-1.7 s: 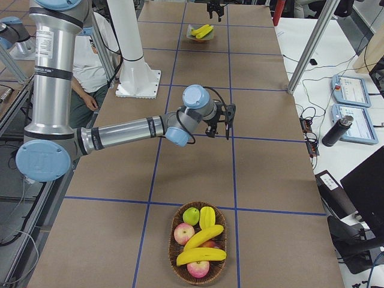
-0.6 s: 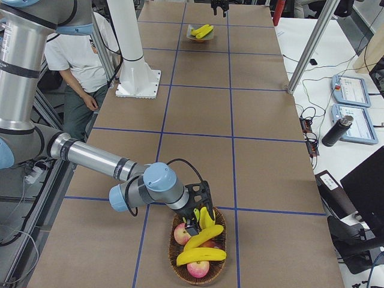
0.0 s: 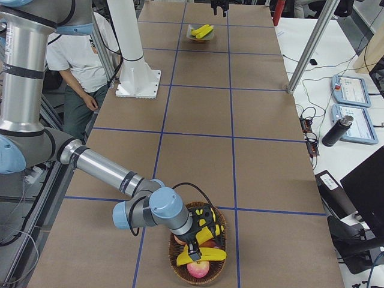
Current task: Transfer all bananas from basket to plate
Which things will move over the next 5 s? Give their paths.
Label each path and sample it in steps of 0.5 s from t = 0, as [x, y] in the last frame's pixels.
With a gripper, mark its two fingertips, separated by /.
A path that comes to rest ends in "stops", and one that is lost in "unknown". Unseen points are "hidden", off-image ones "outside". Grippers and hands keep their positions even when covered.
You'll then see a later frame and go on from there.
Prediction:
long yellow banana: [201, 255] [201, 255] [201, 255] [202, 254] [204, 251] [207, 247] [211, 240] [216, 215] [222, 191] [226, 159] [225, 118]
robot's left gripper: [215, 16]/[223, 17] [215, 16]/[223, 17] [215, 16]/[223, 17] [215, 15]/[223, 17] [215, 15]/[223, 17] [214, 15]/[223, 17] [214, 15]/[223, 16] [214, 15]/[223, 16] [215, 15]/[223, 16] [220, 16]/[229, 16] [224, 21]/[234, 20]
robot's right gripper: [195, 232]/[199, 254] [189, 242]/[193, 263] [191, 246]/[195, 267] [190, 249]/[193, 266] [190, 249]/[192, 265] [191, 251]/[193, 263] [201, 236]/[203, 247] [206, 220]/[208, 231] [210, 204]/[212, 214] [217, 143]/[218, 152] [220, 85]/[220, 94]

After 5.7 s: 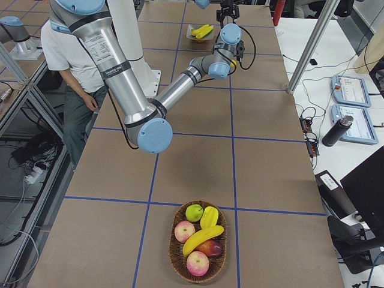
long yellow banana: [225, 65] [218, 54] [214, 47] [214, 46] [213, 45] [213, 43] [212, 40] [213, 38] [213, 36] [210, 34] [206, 31]
robot's left gripper: [222, 29]/[233, 27] [218, 36]/[230, 34] [215, 40]/[226, 39] [215, 44]/[226, 42] [217, 46]/[224, 45] [218, 46]/[223, 46] [218, 45]/[223, 45] [224, 36]/[230, 36] [221, 34]/[226, 34] [213, 28]/[217, 31] [209, 27]/[213, 29]
robot's right gripper: [214, 57]/[214, 64] [209, 48]/[209, 55] [207, 43]/[207, 51] [205, 41]/[205, 48] [204, 40]/[205, 47] [204, 39]/[204, 47] [205, 36]/[206, 52] [213, 50]/[213, 67] [224, 72]/[222, 89] [226, 83]/[224, 100] [226, 84]/[225, 101]

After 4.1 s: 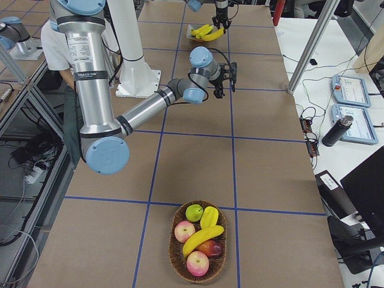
long yellow banana: [213, 35] [209, 33] [204, 30] [200, 28] [199, 28] stops
robot's left gripper: [219, 33]/[224, 34] [211, 28]/[215, 30] [208, 26]/[212, 29] [205, 24]/[209, 27] [205, 23]/[209, 26] [204, 22]/[210, 28] [205, 23]/[213, 29] [210, 20]/[218, 26] [212, 14]/[219, 19] stops
robot's right gripper: [224, 77]/[223, 94] [226, 84]/[225, 100] [226, 84]/[224, 101] [225, 82]/[224, 99] [224, 82]/[222, 99] [223, 82]/[222, 99] [223, 84]/[222, 101] [223, 111]/[222, 129] [216, 160]/[218, 180] [208, 204]/[216, 225] [203, 224]/[214, 244]

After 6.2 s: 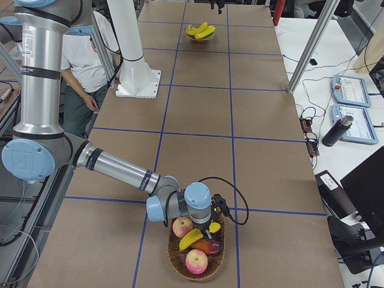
curved yellow banana: [198, 235] [206, 217] [214, 199] [218, 167] [219, 123] [220, 80] hidden hidden hidden hidden hidden
robot's left gripper: [212, 10]/[219, 14] [212, 10]/[219, 14] [213, 10]/[221, 14] [218, 14]/[226, 16] [221, 20]/[231, 20] [222, 31]/[232, 32] [221, 44]/[231, 45] [219, 50]/[229, 50] [218, 54]/[229, 53] stops
robot's right gripper: [201, 227]/[206, 236] [206, 229]/[212, 238] [221, 204]/[227, 213] [225, 153]/[227, 163] [221, 102]/[222, 112] [218, 72]/[219, 80] [215, 63]/[216, 71] [215, 58]/[216, 66] [215, 53]/[216, 60] [216, 50]/[216, 58] [216, 48]/[217, 56]

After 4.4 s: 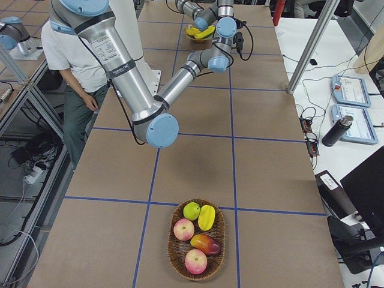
curved yellow banana: hidden hidden [210, 50] [209, 49] [211, 41] [214, 33] [213, 28] [209, 26] [206, 25] [203, 25] [200, 26]
robot's left gripper: [218, 55]/[228, 54] [219, 56]/[227, 54] [220, 56]/[225, 55] [220, 56]/[225, 55] [222, 54]/[227, 53] [222, 40]/[227, 39] [221, 33]/[226, 32] [215, 27]/[219, 27] [212, 20]/[216, 22] [207, 22]/[209, 25] [207, 25]/[210, 29]
robot's right gripper: [216, 50]/[216, 58] [216, 49]/[216, 57] [217, 48]/[217, 56] [219, 41]/[219, 58] [218, 48]/[218, 65] [221, 57]/[220, 75] [224, 65]/[222, 83] [228, 77]/[226, 95] [229, 92]/[228, 111] [230, 98]/[230, 117] [229, 99]/[229, 118]

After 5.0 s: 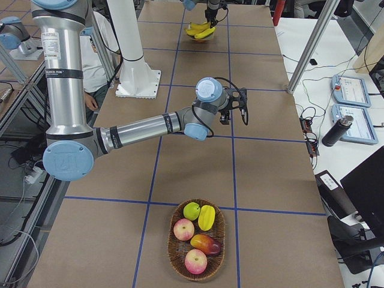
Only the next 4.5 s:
robot's left gripper: [207, 25]/[210, 28] [209, 27]/[211, 30] [210, 28]/[213, 32] [209, 24]/[215, 32] [211, 18]/[217, 26] [216, 4]/[219, 10] outside outside stops
robot's right gripper: [229, 99]/[229, 118] [229, 99]/[229, 118] [229, 99]/[228, 118] [229, 98]/[228, 117] [230, 101]/[229, 121] [225, 126]/[225, 146] [223, 151]/[224, 171] [217, 167]/[220, 188] [220, 166]/[224, 187] [222, 164]/[226, 186]

